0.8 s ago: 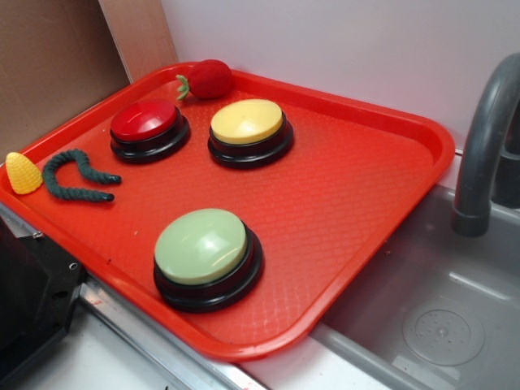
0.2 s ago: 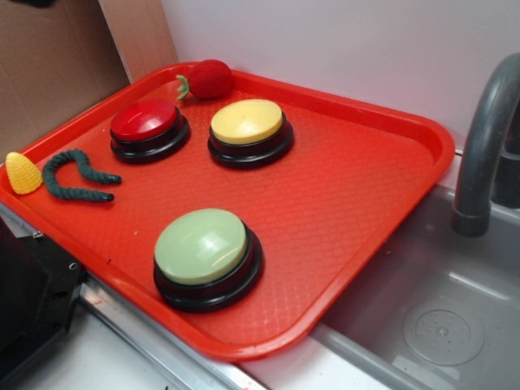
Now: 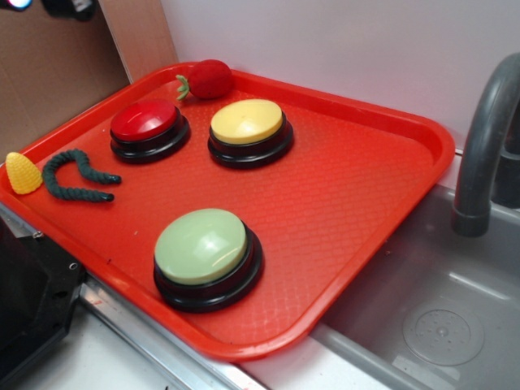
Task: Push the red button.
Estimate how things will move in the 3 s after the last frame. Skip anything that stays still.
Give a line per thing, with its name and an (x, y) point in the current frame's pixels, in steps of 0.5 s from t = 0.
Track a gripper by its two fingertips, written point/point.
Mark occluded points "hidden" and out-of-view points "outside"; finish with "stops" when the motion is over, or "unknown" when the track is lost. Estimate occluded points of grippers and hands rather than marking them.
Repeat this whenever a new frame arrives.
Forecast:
robot's right gripper: (34, 11)/(86, 19) (84, 79)/(135, 79) (119, 110)/(165, 114) (128, 107)/(172, 113) (111, 91)/(156, 100) (101, 71)/(147, 80) (95, 53)/(141, 61)

